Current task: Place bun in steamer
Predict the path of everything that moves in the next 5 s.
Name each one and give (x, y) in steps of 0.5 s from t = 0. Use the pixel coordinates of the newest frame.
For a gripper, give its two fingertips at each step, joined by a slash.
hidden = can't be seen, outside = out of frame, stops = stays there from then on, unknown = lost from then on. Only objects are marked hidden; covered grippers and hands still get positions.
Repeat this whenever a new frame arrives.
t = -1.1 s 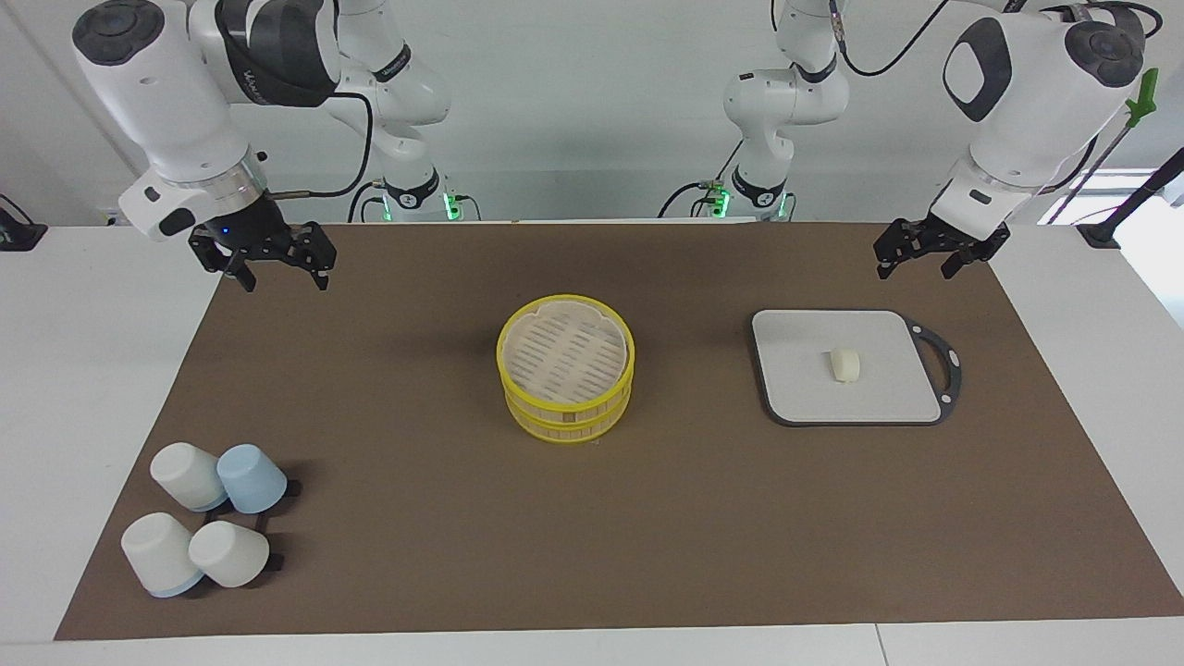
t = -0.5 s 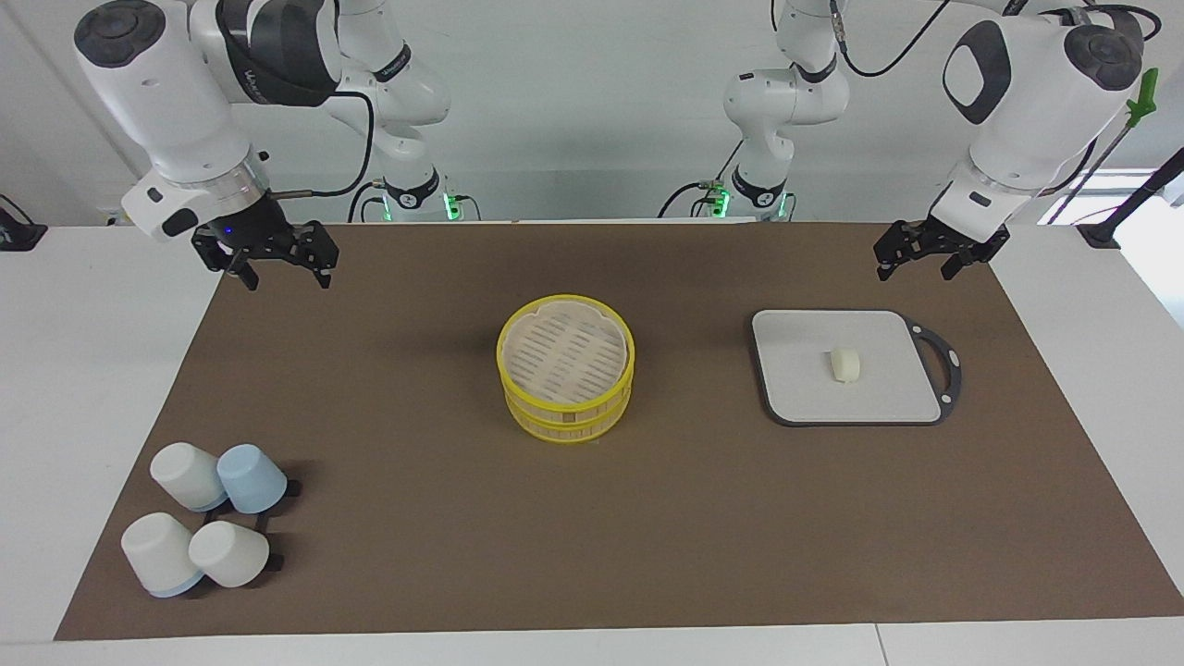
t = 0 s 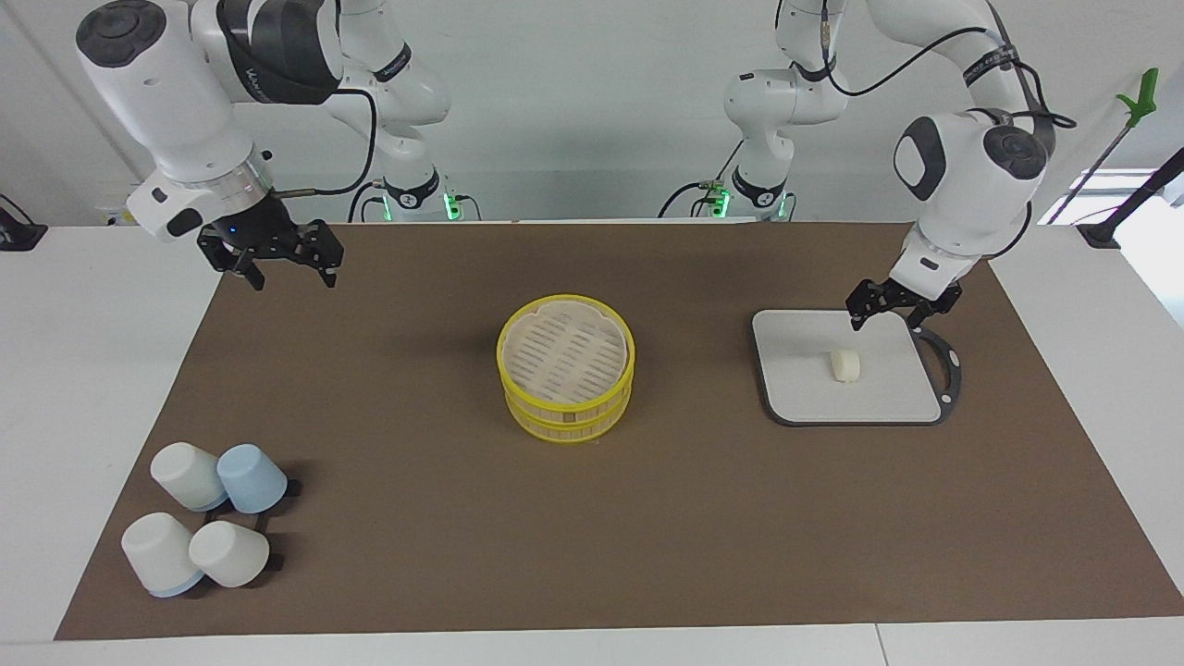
yellow-rimmed bamboo steamer lid: (564, 357) (564, 357) (564, 357) (564, 357) (564, 357) (561, 349) (514, 353) (354, 392) (252, 417) (223, 421) (231, 419)
small white bun: (844, 364) (844, 364) (844, 364) (844, 364) (844, 364) (837, 359) (809, 353) (712, 346) (613, 347) (574, 360) (567, 366)
robot's left gripper: (858, 326)/(911, 324) (838, 352)/(886, 350) (831, 366)/(878, 363) (831, 370)/(868, 368) (834, 369)/(851, 368) (845, 359)/(861, 357) (801, 357)/(816, 352) (697, 348)/(713, 342) (573, 357)/(590, 351) (558, 371)/(573, 365) (552, 380)/(591, 363)
robot's right gripper: (263, 286)/(330, 283) (420, 319)/(482, 320) (537, 339)/(594, 342) (602, 341)/(657, 346) (611, 352)/(663, 357) (629, 357)/(643, 359) (607, 351)/(613, 352) (437, 381)/(444, 381) (315, 398)/(321, 398) stops

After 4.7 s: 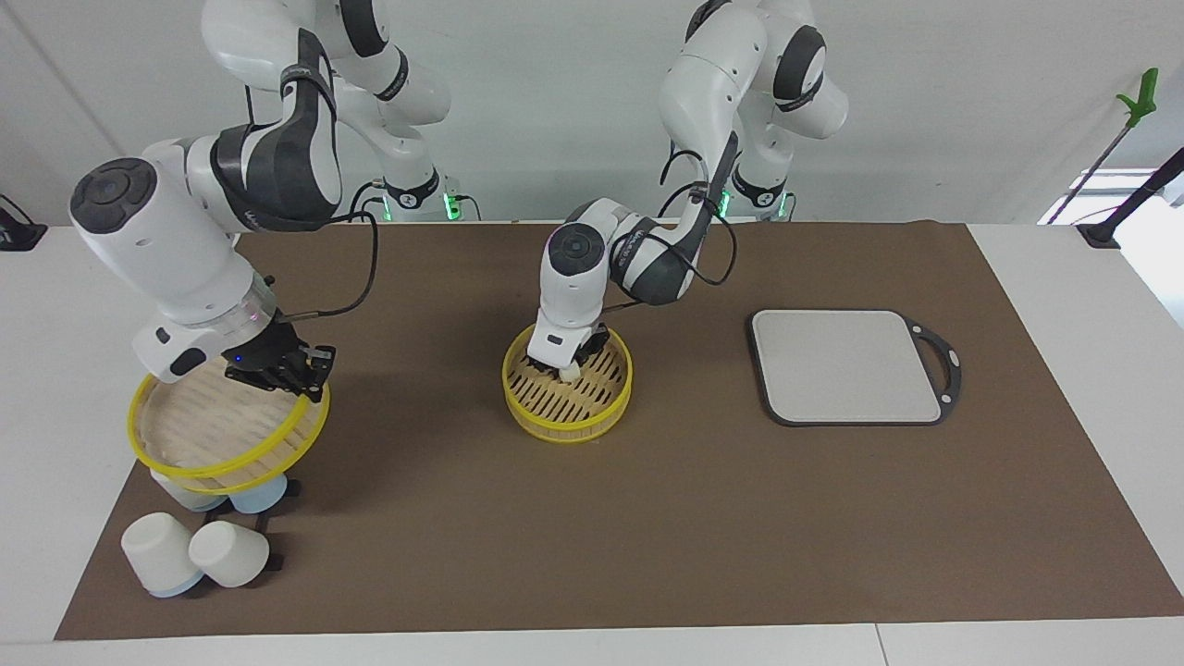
yellow-rimmed bamboo steamer lid: (228, 420) (233, 419) (383, 377) (516, 353) (565, 351) stops
robot's left gripper: (554, 373)/(576, 365) (583, 385)/(628, 361) (767, 375)/(808, 346) (843, 329)/(891, 310) (890, 265)/(945, 257) (899, 260)/(955, 254) (899, 261)/(956, 258) (896, 262)/(954, 260) (887, 264)/(946, 263) stops
robot's right gripper: (311, 397)/(317, 397) (320, 396)/(326, 396) (472, 372)/(477, 373) (600, 348)/(605, 349) (633, 359)/(638, 360) (631, 370)/(636, 371) (626, 374)/(631, 375) (626, 375)/(631, 376) (594, 363)/(634, 371) (369, 319)/(438, 316) (259, 267)/(328, 261)

